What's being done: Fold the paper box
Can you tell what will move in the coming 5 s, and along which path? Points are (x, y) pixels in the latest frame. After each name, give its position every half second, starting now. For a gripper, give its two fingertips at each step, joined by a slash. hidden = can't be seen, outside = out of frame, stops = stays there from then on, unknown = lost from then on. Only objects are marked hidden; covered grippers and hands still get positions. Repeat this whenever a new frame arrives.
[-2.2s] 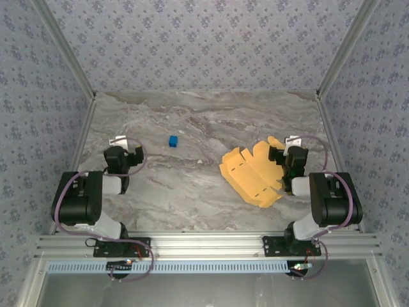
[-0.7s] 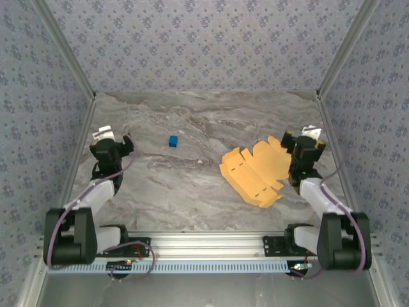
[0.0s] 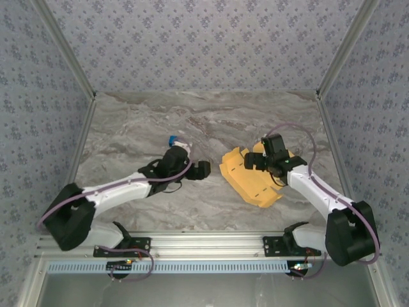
yellow cardboard box blank: (257, 171) (257, 171) (256, 171) (230, 151) (212, 146) (204, 146) (204, 148) (207, 145) (210, 142) (216, 140) (217, 142)
robot's left gripper: (190, 164)/(208, 165) (216, 169)/(225, 170) (226, 167)/(227, 167) (206, 132)/(206, 132) (197, 124)/(197, 124) (195, 124)/(195, 124) (195, 125)/(195, 125) (196, 124)/(196, 124) (196, 117)/(200, 123) (168, 111)/(181, 122) (180, 106)/(190, 121)
robot's right gripper: (249, 160)/(271, 161) (252, 157)/(274, 159) (251, 155)/(273, 156) (244, 129)/(262, 121) (230, 138)/(241, 121) (214, 151)/(222, 130) (210, 141)/(216, 124) (219, 133)/(221, 129) (229, 132)/(229, 131) (242, 129)/(243, 129) (238, 131)/(239, 131)

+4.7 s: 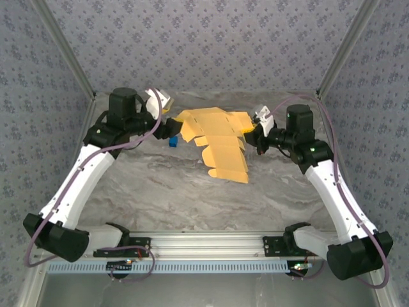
yellow cardboard box blank: (219, 139) (216, 143) (214, 144) (215, 146) (215, 151) (214, 159) (209, 162) (205, 150) (208, 149) (210, 148) (215, 143)
robot's left gripper: (169, 109)/(182, 121) (185, 112)/(192, 127) (192, 117)/(194, 122) (194, 120)/(194, 120) (191, 127)/(191, 127) (193, 139)/(193, 139) (191, 139)/(191, 139) (193, 128)/(193, 128) (197, 130)/(197, 130) (197, 129)/(198, 130) (174, 121)/(184, 139)
robot's right gripper: (242, 132)/(242, 131) (237, 133)/(237, 133) (235, 134)/(235, 134) (236, 133)/(236, 132) (236, 130)/(244, 122) (238, 135)/(250, 127) (230, 146)/(241, 135) (224, 129)/(233, 111) (214, 133)/(216, 121) (217, 126)/(217, 125) (236, 123)/(236, 123)

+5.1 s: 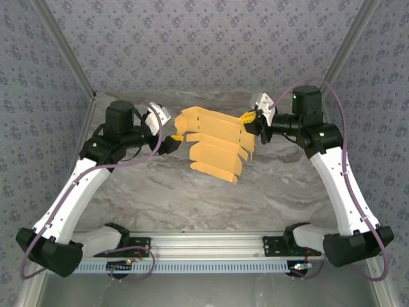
yellow cardboard box blank: (216, 141) (215, 139) (215, 144) (214, 147) (212, 142) (212, 150) (213, 155) (218, 165) (224, 167) stops
robot's left gripper: (171, 120)/(182, 137) (175, 115)/(185, 128) (183, 122)/(183, 122) (182, 131)/(182, 131) (181, 134)/(181, 134) (182, 136)/(182, 136) (182, 135)/(182, 135) (192, 135)/(192, 136) (186, 129)/(191, 130) (188, 146)/(195, 147) (191, 153)/(200, 154)
robot's right gripper: (239, 122)/(240, 121) (241, 120)/(241, 120) (242, 123)/(244, 117) (241, 129)/(250, 111) (230, 126)/(237, 106) (226, 127)/(227, 118) (227, 124)/(227, 123) (231, 136)/(231, 136) (234, 142)/(235, 142) (242, 145)/(242, 145) (240, 146)/(240, 146)

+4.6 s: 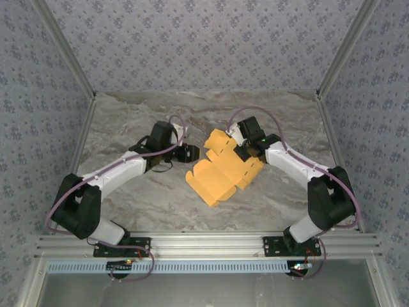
robot's left gripper: (192, 152)/(199, 153) (190, 150)/(199, 152) (200, 141)/(207, 147) (206, 145)/(206, 145) (202, 145)/(202, 145) (201, 144)/(201, 144) (189, 142)/(194, 142) (215, 162)/(220, 163) (231, 166)/(234, 166) (234, 164)/(234, 164) (235, 161)/(236, 161)
robot's right gripper: (243, 146)/(243, 146) (239, 146)/(239, 146) (238, 145)/(238, 145) (239, 143)/(239, 143) (234, 144)/(234, 143) (233, 143)/(233, 143) (239, 147)/(239, 147) (247, 147)/(247, 147) (250, 147)/(250, 147) (246, 148)/(246, 148) (239, 150)/(239, 150)

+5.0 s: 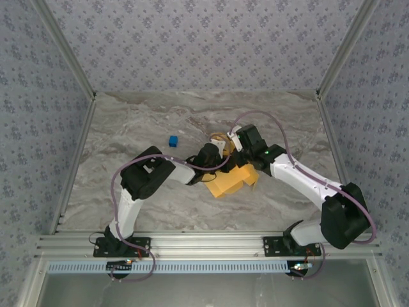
yellow cardboard box blank: (231, 165) (231, 161) (231, 158) (230, 159) (229, 155) (226, 167) (226, 167) (224, 166) (222, 162) (226, 159) (225, 159)
robot's left gripper: (235, 161)/(236, 161) (227, 161)/(232, 162) (202, 158)/(209, 157) (188, 151)/(195, 150) (188, 148)/(196, 148) (202, 130)/(210, 132) (209, 133)/(218, 133) (215, 136)/(222, 136) (219, 132)/(226, 131) (200, 142)/(208, 144) (208, 142)/(216, 148)
robot's right gripper: (238, 150)/(239, 150) (246, 143)/(246, 143) (242, 137)/(242, 137) (239, 137)/(239, 137) (237, 133)/(237, 133) (234, 144)/(234, 144) (234, 144)/(234, 144) (234, 142)/(234, 142) (235, 139)/(235, 139) (240, 137)/(241, 137) (240, 138)/(241, 138)

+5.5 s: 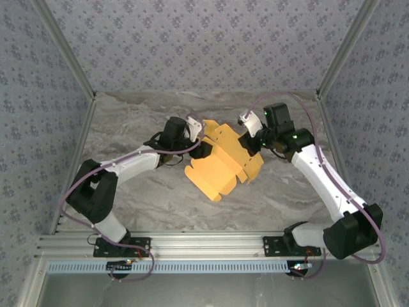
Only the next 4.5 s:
robot's left gripper: (203, 142)/(212, 147) (203, 140)/(212, 146) (202, 140)/(211, 145) (212, 145)/(216, 148) (216, 148)/(221, 151) (202, 150)/(209, 154) (178, 144)/(187, 145) (183, 140)/(192, 142) (192, 145)/(199, 148) (199, 144)/(205, 148)
robot's right gripper: (240, 139)/(240, 139) (239, 139)/(239, 139) (238, 140)/(238, 139) (238, 139)/(238, 139) (238, 139)/(238, 139) (240, 136)/(240, 136) (234, 139)/(234, 139) (231, 138)/(231, 138) stops

